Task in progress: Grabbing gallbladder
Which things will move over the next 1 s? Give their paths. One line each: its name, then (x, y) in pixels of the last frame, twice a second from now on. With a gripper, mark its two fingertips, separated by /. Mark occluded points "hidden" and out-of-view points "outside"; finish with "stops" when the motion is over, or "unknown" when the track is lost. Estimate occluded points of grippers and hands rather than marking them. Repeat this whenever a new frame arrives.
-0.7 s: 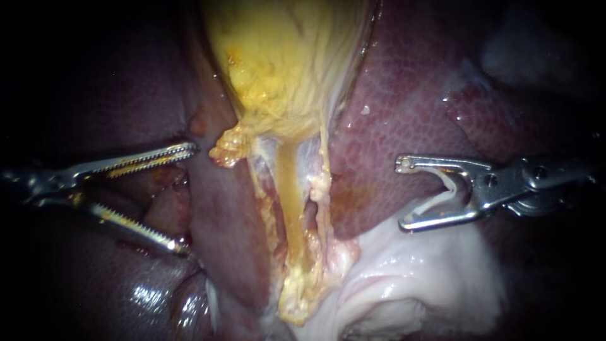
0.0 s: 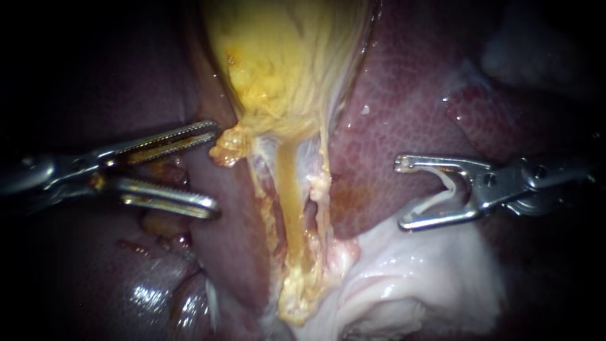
left gripper: (215, 129)/(216, 207) (253, 141)/(254, 152) (245, 138)/(246, 149)

